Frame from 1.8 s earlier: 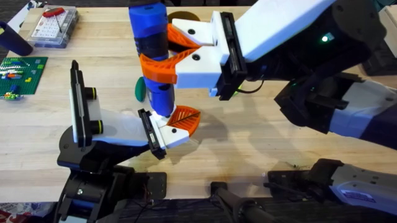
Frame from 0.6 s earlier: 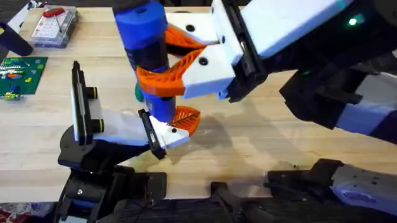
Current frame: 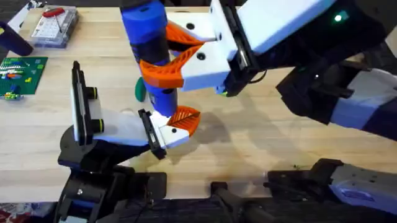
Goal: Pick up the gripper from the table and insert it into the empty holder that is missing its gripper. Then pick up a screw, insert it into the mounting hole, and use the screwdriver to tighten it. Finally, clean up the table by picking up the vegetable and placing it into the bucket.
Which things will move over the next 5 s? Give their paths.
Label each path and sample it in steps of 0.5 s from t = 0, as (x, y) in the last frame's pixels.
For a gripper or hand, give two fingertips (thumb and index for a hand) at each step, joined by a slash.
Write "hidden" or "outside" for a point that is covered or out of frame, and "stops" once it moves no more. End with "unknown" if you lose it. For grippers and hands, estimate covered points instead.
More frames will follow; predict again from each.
blue electric screwdriver: (154, 58) (154, 58) (151, 38) (151, 45) (149, 53) (146, 60) (146, 63) stops
robot's right gripper: (138, 56)/(138, 55) (138, 56)/(138, 55) (126, 19)/(126, 18) (127, 29)/(127, 28) (129, 42)/(129, 41) (128, 56)/(127, 55) (131, 61)/(130, 60) stops

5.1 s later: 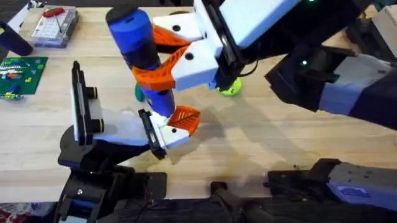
blue electric screwdriver: (146, 64) (143, 65) (143, 66) (144, 66) (155, 59) (181, 41) (208, 22) (215, 32) (267, 32) (279, 51) (279, 56)
robot's right gripper: (130, 64)/(129, 63) (128, 67)/(127, 66) (128, 68)/(128, 66) (129, 69)/(128, 67) (128, 67)/(128, 65) outside outside (208, 21)/(209, 21) (259, 23)/(259, 23) (270, 46)/(270, 46) (270, 60)/(270, 60)

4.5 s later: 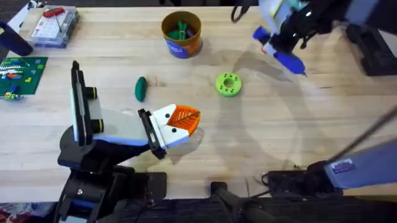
blue electric screwdriver: (279, 51) (279, 56) (280, 60) (280, 63) (280, 63) (280, 63) (280, 63) (280, 63) (280, 63) (278, 70) (262, 156)
human hand: outside outside outside outside outside outside outside outside (264, 78)/(282, 66) (269, 78)/(285, 68) (259, 175)/(273, 156)
robot's left gripper: (202, 115)/(202, 115) (199, 108)/(204, 117) (188, 89)/(209, 119) (161, 62)/(190, 82) (140, 55)/(168, 61) (137, 80)/(162, 82) stops
robot's right gripper: (270, 46)/(270, 46) (270, 60)/(270, 60) (267, 53)/(284, 28) outside (311, 61)/(355, 55) (302, 87)/(342, 83) stops

